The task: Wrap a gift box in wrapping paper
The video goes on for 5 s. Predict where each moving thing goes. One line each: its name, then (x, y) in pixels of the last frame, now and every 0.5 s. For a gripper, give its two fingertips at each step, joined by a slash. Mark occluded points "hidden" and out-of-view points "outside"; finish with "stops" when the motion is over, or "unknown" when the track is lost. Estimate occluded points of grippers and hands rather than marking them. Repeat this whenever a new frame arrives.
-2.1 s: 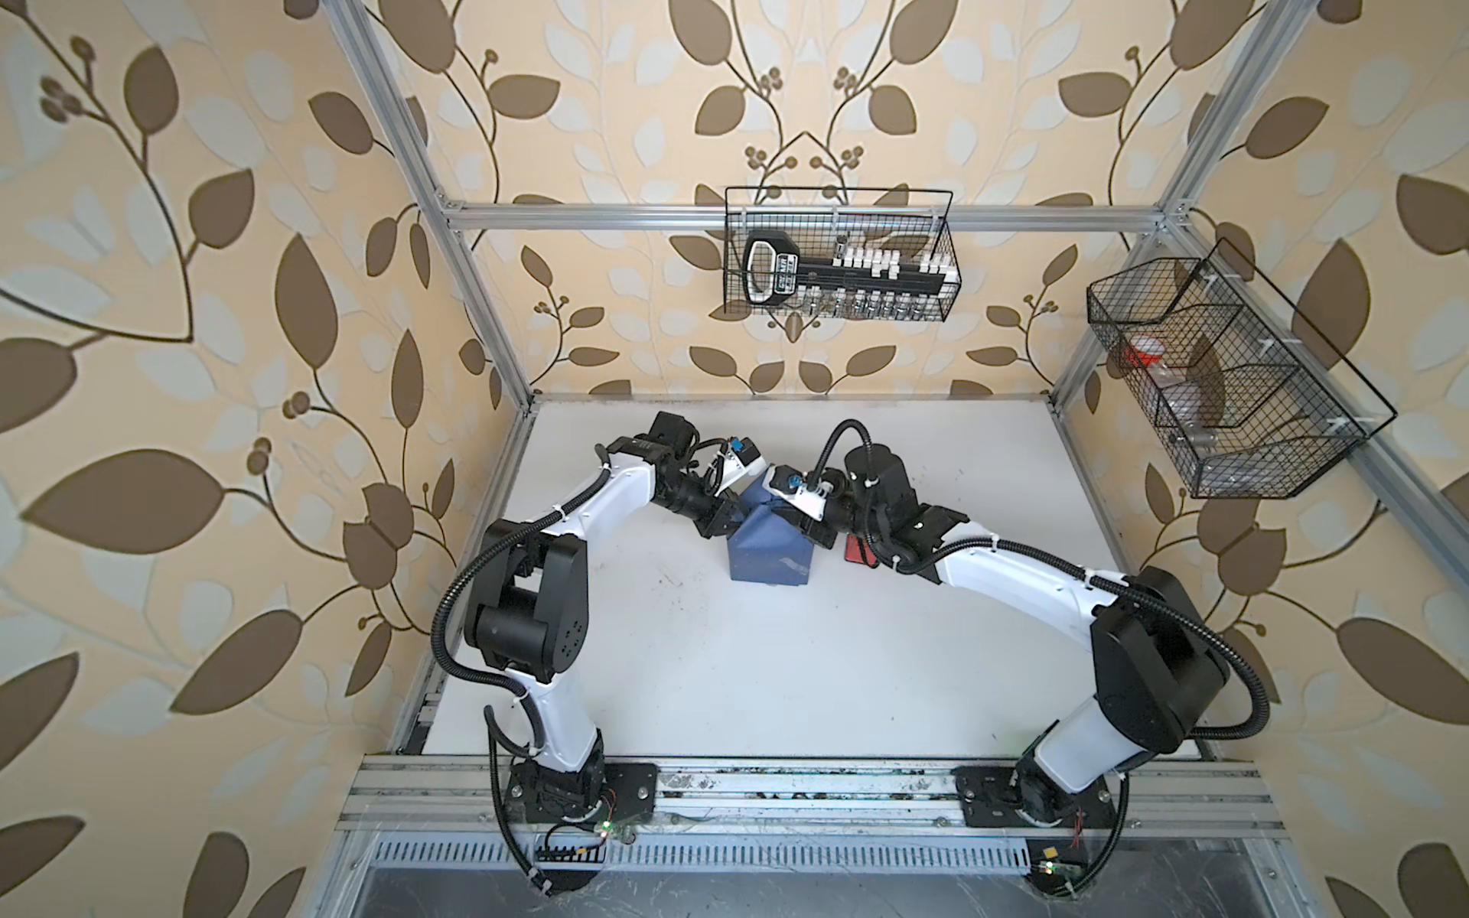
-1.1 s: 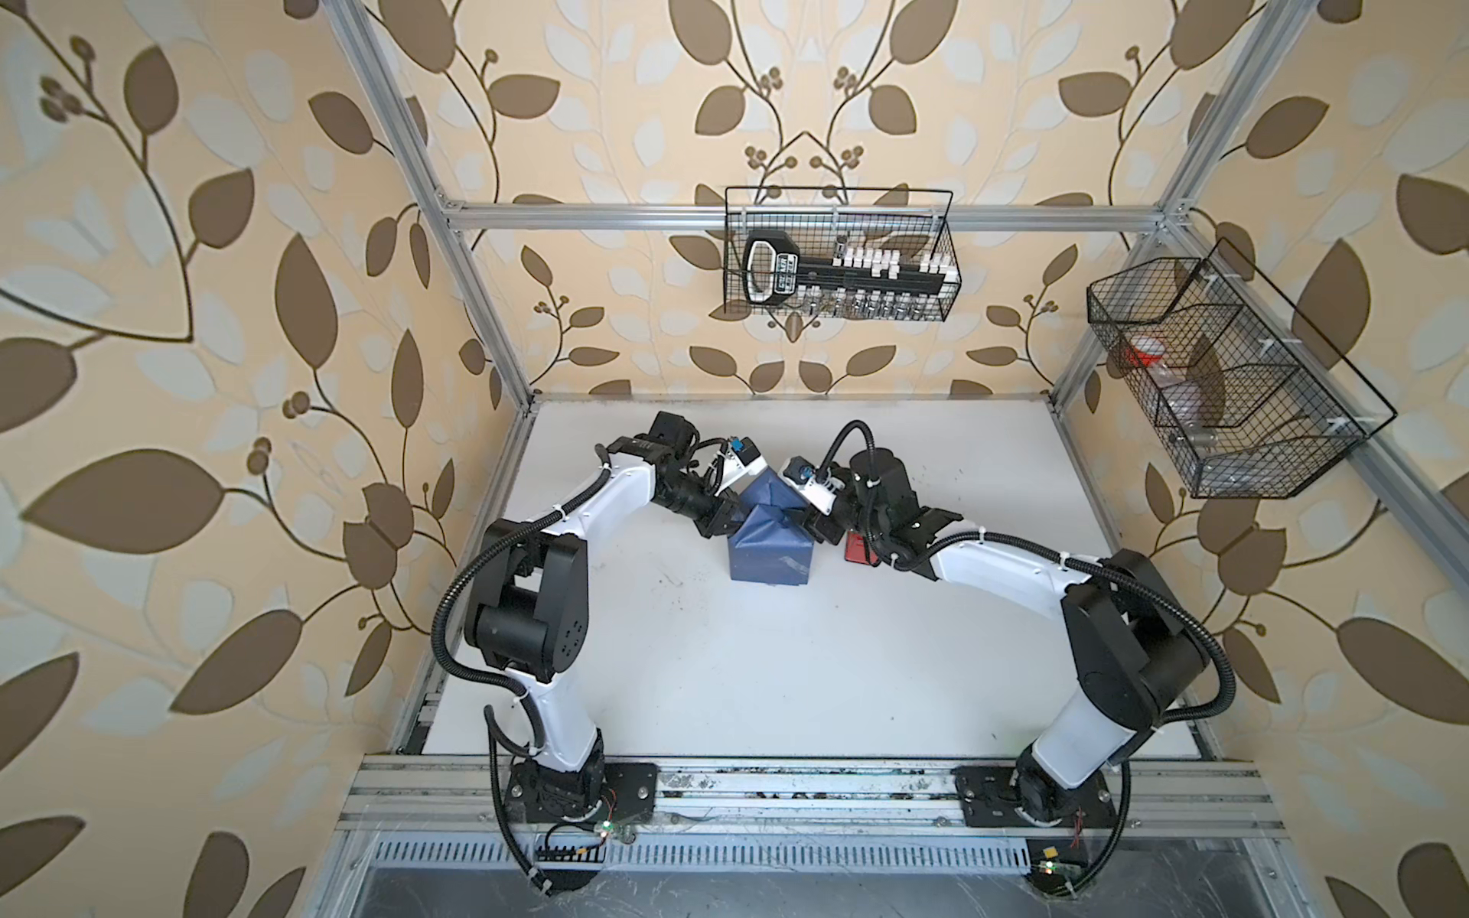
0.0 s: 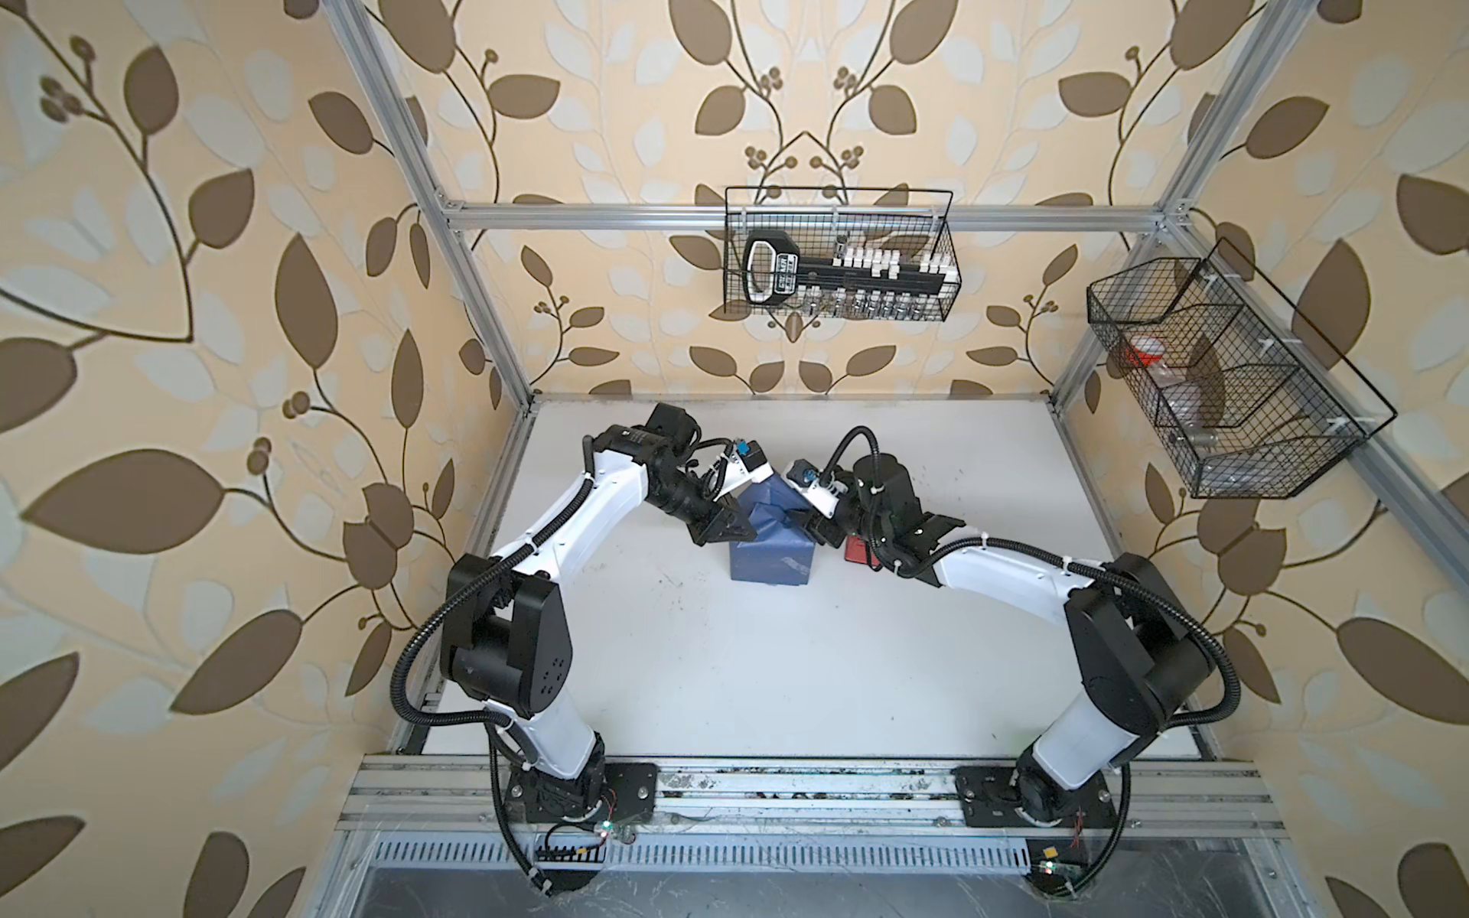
robot's left gripper: (754, 536)/(754, 536) (758, 544)/(758, 544) (766, 522)/(766, 522) (763, 525)/(763, 525) (763, 525)/(763, 526) (758, 521)/(758, 522) (732, 490)/(740, 509) (739, 504)/(744, 531) (748, 528)/(748, 529) stops
robot's right gripper: (789, 512)/(809, 479) (791, 514)/(811, 481) (796, 518)/(817, 486) (798, 519)/(818, 488) (776, 505)/(777, 505) (776, 515)/(776, 515) (774, 519)/(774, 519) (774, 520)/(774, 520) (773, 521)/(773, 521) (763, 535)/(764, 533) (755, 513)/(755, 512)

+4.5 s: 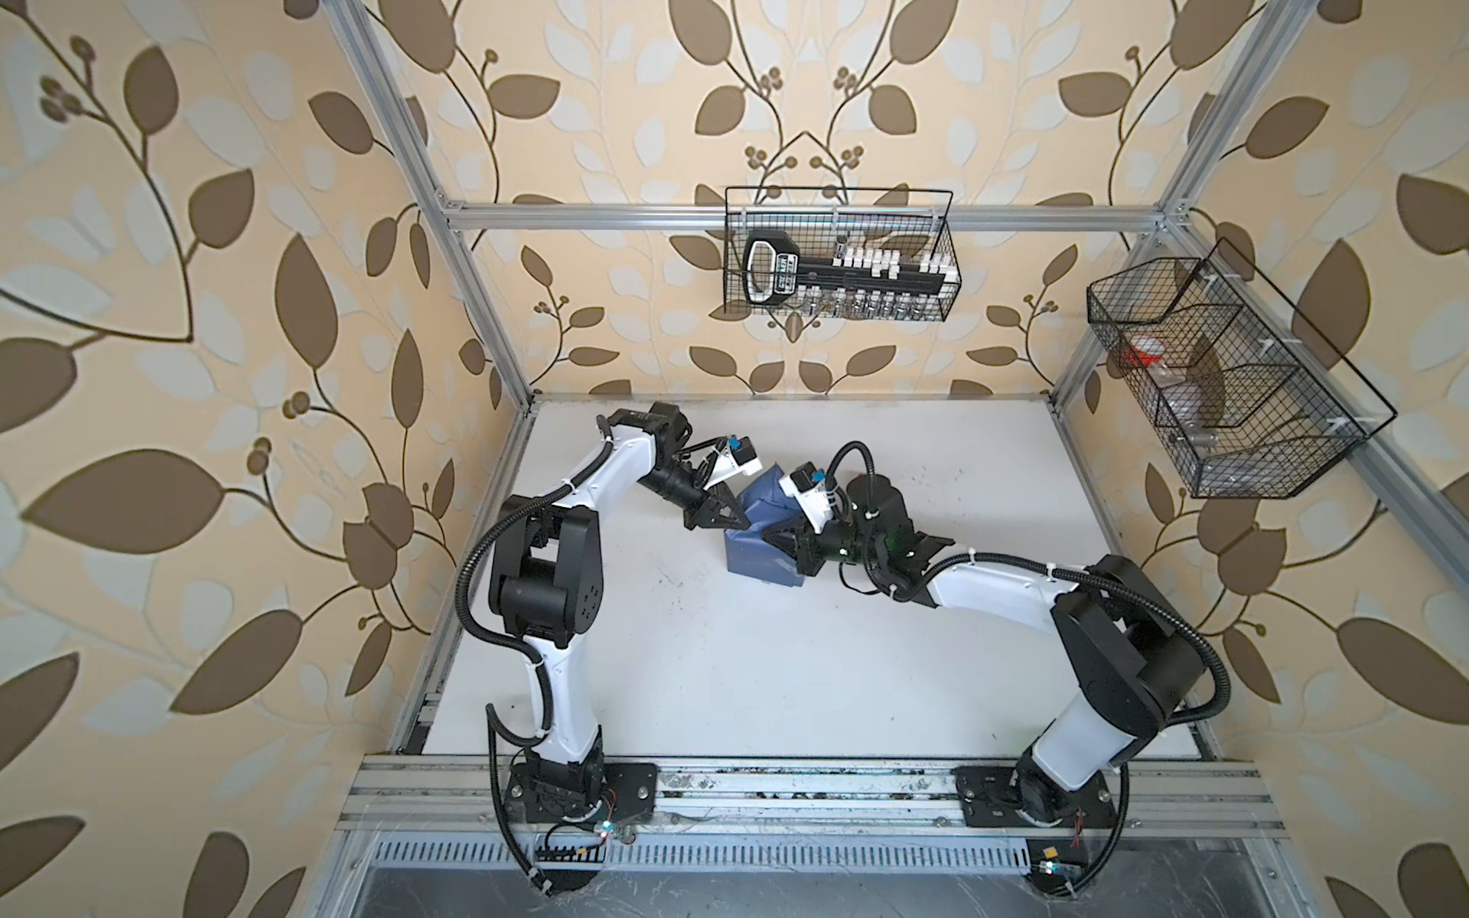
robot's left gripper: (749, 526)/(749, 527) (749, 523)/(750, 527) (704, 452)/(734, 492) (694, 459)/(729, 486) (737, 474)/(744, 503) (752, 490)/(754, 510) (755, 504)/(755, 509) (755, 504)/(755, 505) (766, 501)/(767, 515) (777, 509)/(777, 510) (775, 514)/(775, 515)

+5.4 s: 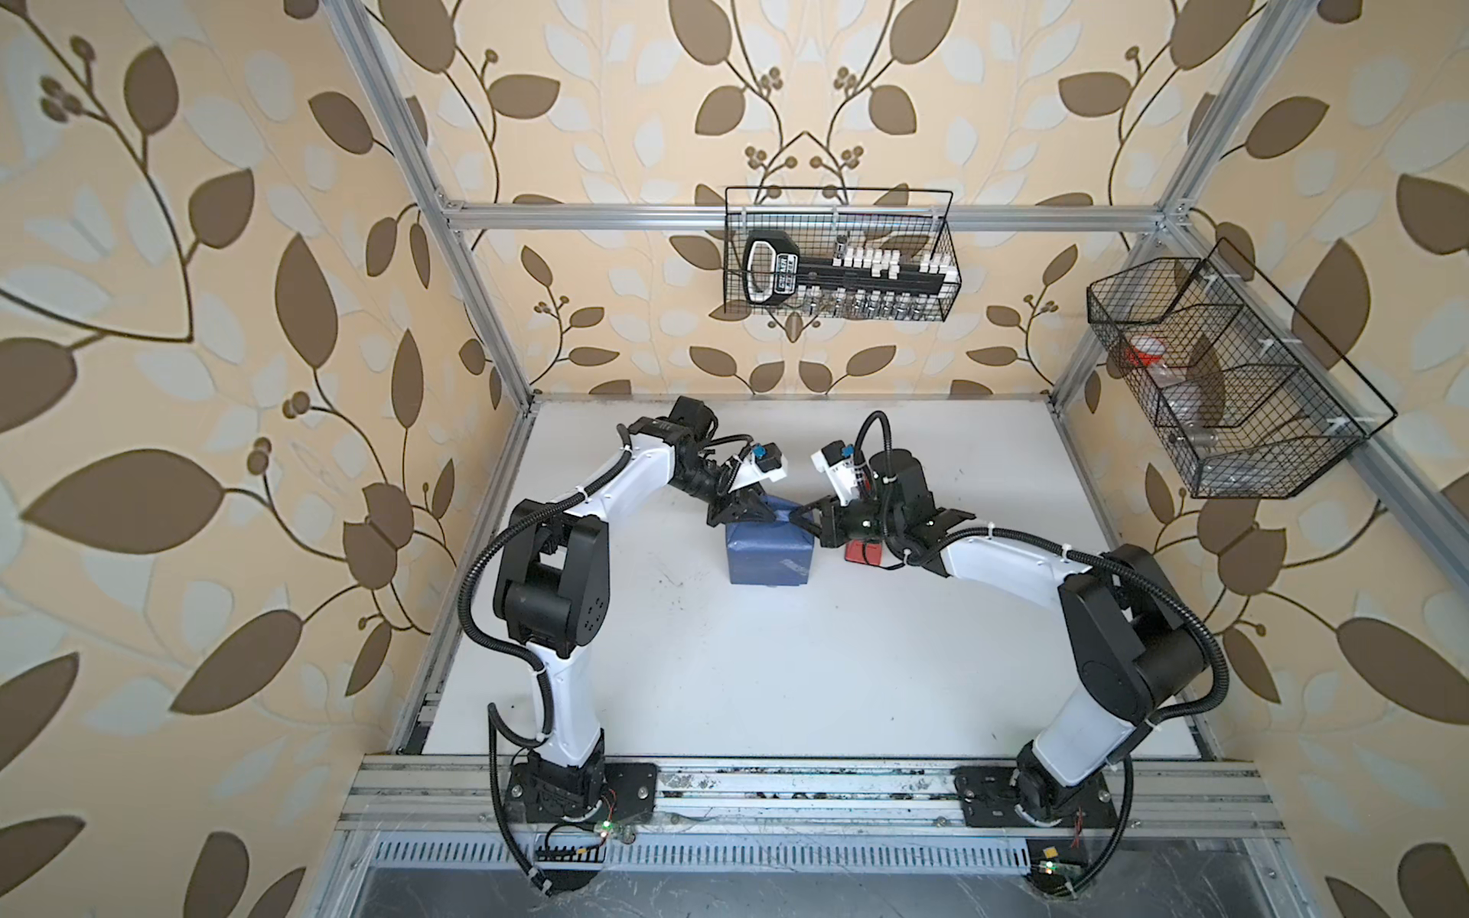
robot's left gripper: (775, 511)/(775, 519) (769, 534)/(768, 538) (768, 540)/(768, 544) (768, 541)/(767, 544) (746, 474)/(762, 500) (714, 523)/(760, 519) (725, 535)/(760, 522) stops
robot's right gripper: (792, 517)/(794, 516) (792, 517)/(793, 516) (806, 525)/(808, 524) (773, 515)/(774, 515) (782, 528)/(783, 528) (779, 528)/(780, 528) (780, 529)/(780, 529) (850, 482)/(860, 481) (912, 501)/(942, 524) (873, 524)/(889, 533) (872, 522)/(882, 530)

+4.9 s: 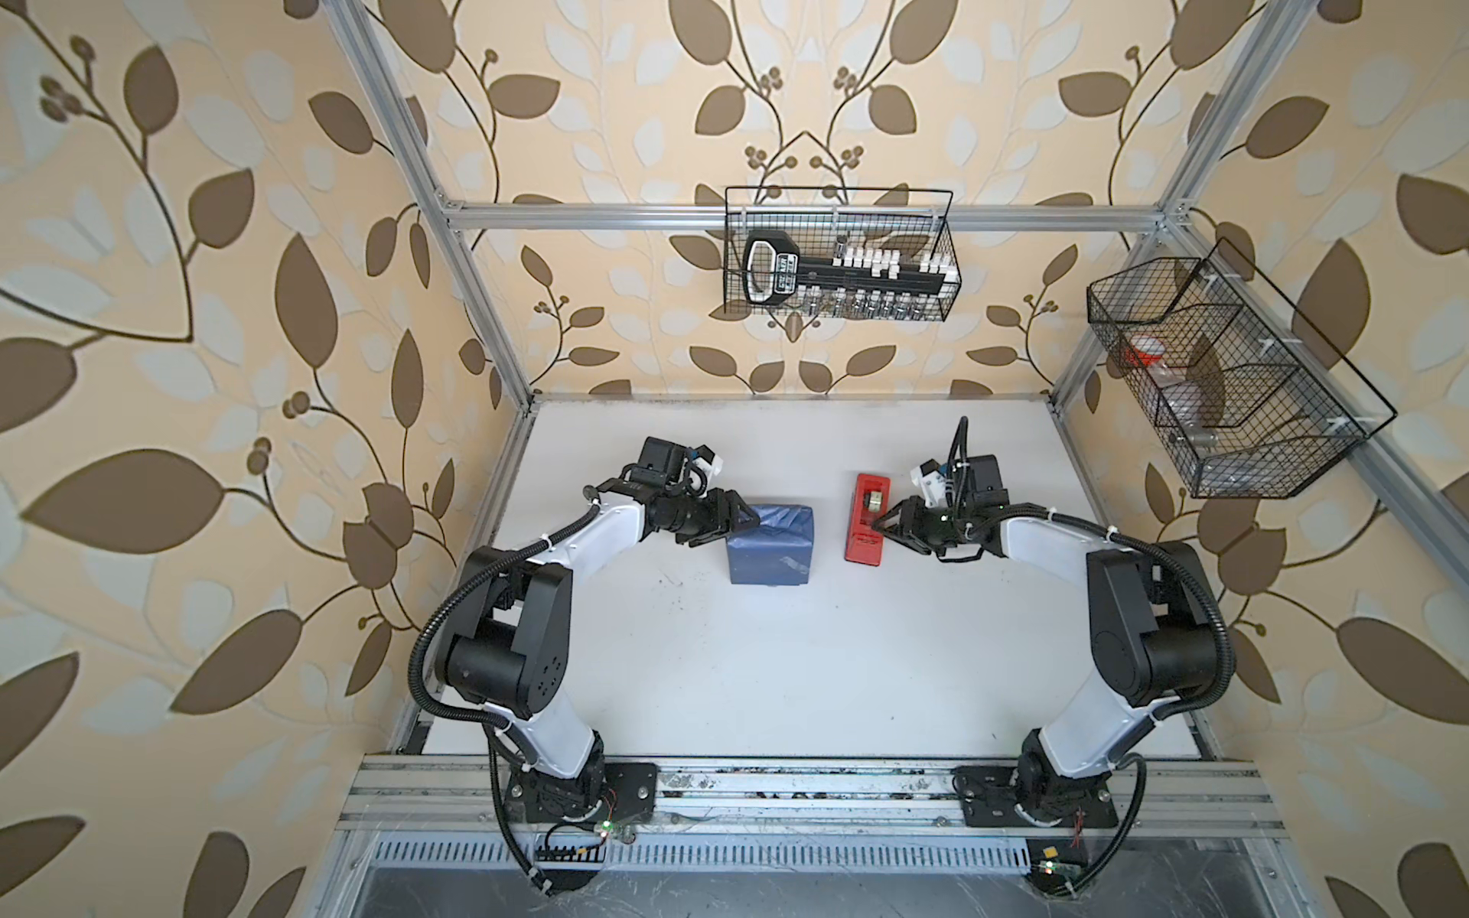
robot's right gripper: (874, 525)/(884, 532) (869, 522)/(878, 530) (865, 523)/(867, 525) (864, 502)/(864, 502) (868, 458)/(869, 459) (855, 523)/(855, 523) (852, 572)/(852, 572) (857, 592)/(858, 592) (800, 507)/(801, 507) (765, 517)/(766, 518) (769, 535)/(769, 536)

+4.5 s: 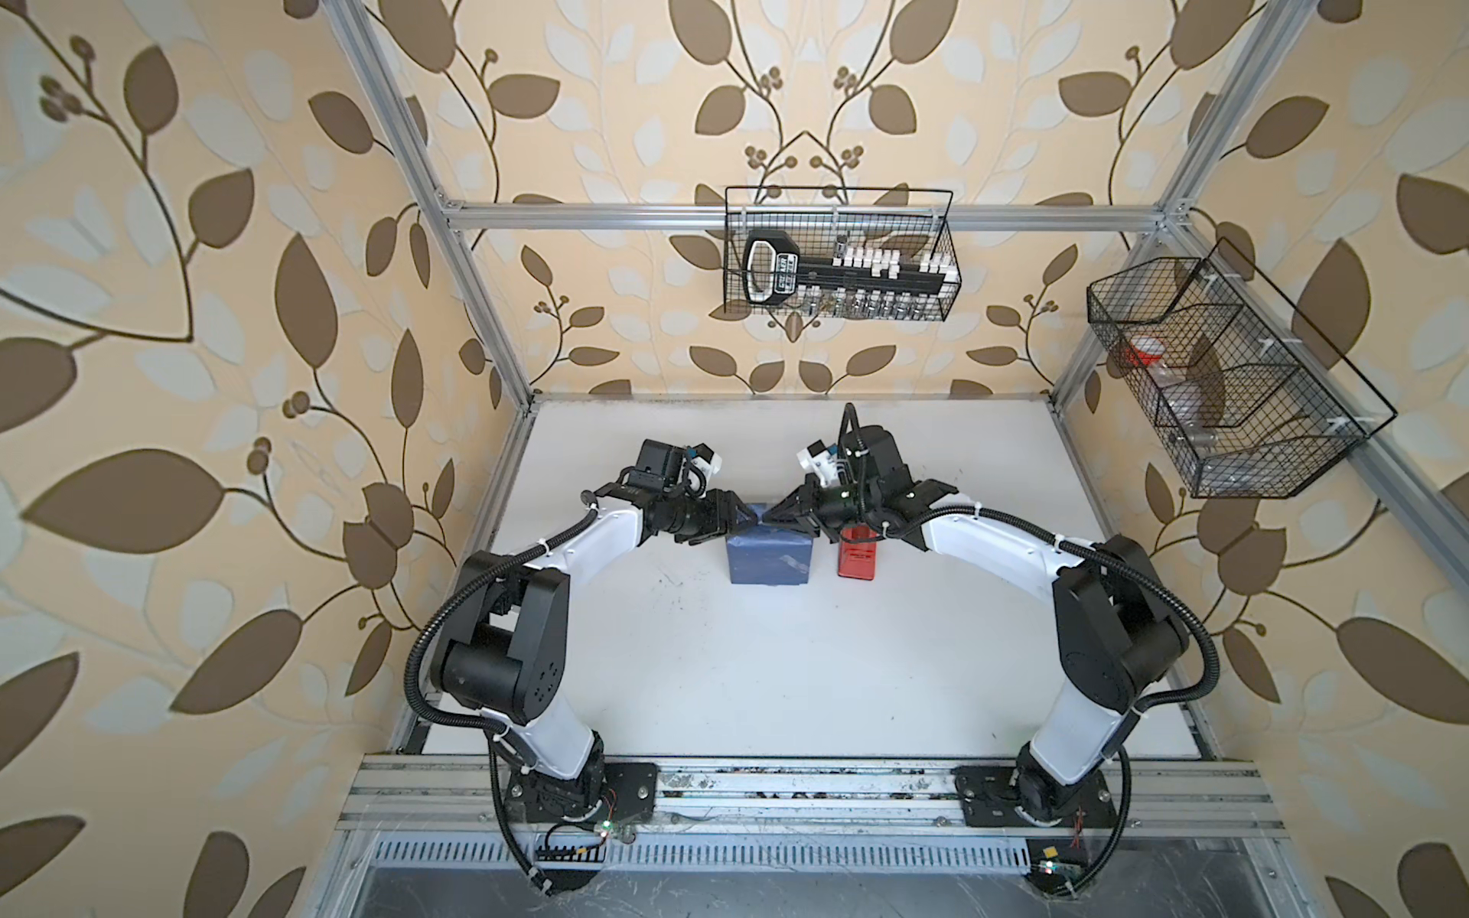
robot's left gripper: (729, 527)/(753, 520) (729, 527)/(753, 520) (719, 526)/(747, 520) (770, 510)/(771, 510) stops
robot's right gripper: (765, 518)/(766, 518) (769, 535)/(769, 536) (771, 536)/(771, 536) (771, 535)/(771, 535) (772, 534)/(772, 535) (773, 535)/(774, 535) (773, 535)/(773, 535) (767, 521)/(776, 534) (776, 532)/(782, 542) (788, 577)/(788, 577) (805, 567)/(809, 571)

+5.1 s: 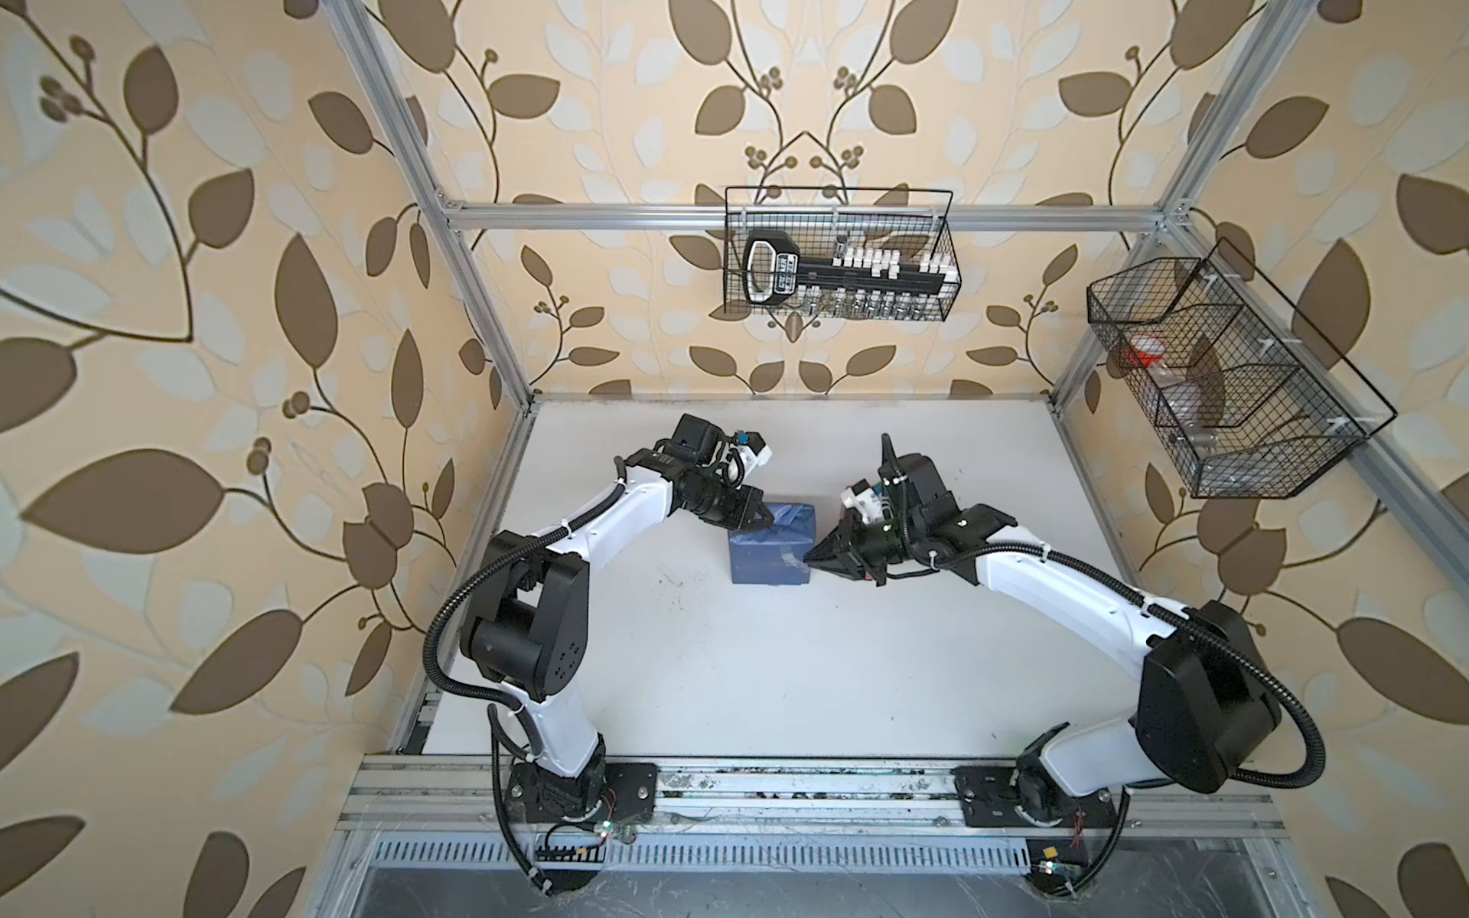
robot's right gripper: (805, 558)/(808, 562) (781, 512)/(781, 512) (782, 529)/(782, 529) (784, 528)/(784, 528) (779, 531)/(780, 531) (796, 498)/(806, 490) (792, 547)/(796, 524) (789, 552)/(791, 531) (782, 547)/(782, 537) (781, 547)/(782, 547) (792, 579)/(792, 578)

